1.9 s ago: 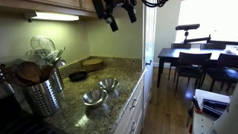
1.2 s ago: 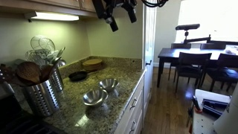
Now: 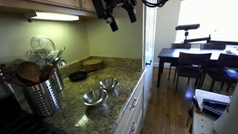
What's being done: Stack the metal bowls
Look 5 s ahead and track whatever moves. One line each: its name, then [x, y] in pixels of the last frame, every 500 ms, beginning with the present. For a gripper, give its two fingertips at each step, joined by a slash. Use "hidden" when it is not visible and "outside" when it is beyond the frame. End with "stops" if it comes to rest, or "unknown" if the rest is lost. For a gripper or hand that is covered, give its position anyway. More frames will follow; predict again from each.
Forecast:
gripper: [133, 22]/[116, 30] [133, 22]/[116, 30] [133, 22]/[116, 30] [133, 22]/[116, 30] [132, 23]/[115, 31] [128, 33]/[111, 42] [129, 47]/[114, 55] [135, 57]/[123, 65] [134, 59]/[122, 67] [130, 65]/[119, 71] [127, 74]/[117, 79]

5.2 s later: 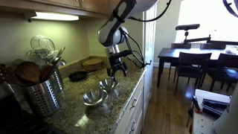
metal bowl: [109, 85] [109, 85] [109, 85] [109, 85] [107, 84] [106, 83] [105, 80] [104, 78] [102, 79] [100, 82] [98, 85]
gripper: [125, 76]/[116, 81] [122, 79]/[113, 83] [120, 80]/[111, 84] [117, 82]/[113, 84] [114, 82]/[113, 82] [114, 81]/[113, 82] [113, 76]/[112, 77] [112, 75]/[111, 75] [109, 76]/[108, 76] [108, 78]/[107, 78] [106, 79]/[105, 79]

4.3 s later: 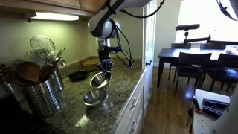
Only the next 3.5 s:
metal bowl: [100, 80] [99, 83] [98, 86] [96, 90] [95, 92] [94, 95] [94, 98] [94, 98]
gripper: [108, 78]/[107, 78] [107, 77]/[106, 77] [105, 81]/[104, 82] [104, 87]/[103, 87] [102, 89]/[101, 89] [101, 89]/[100, 90] [102, 87]/[97, 89] [104, 84]/[95, 86]

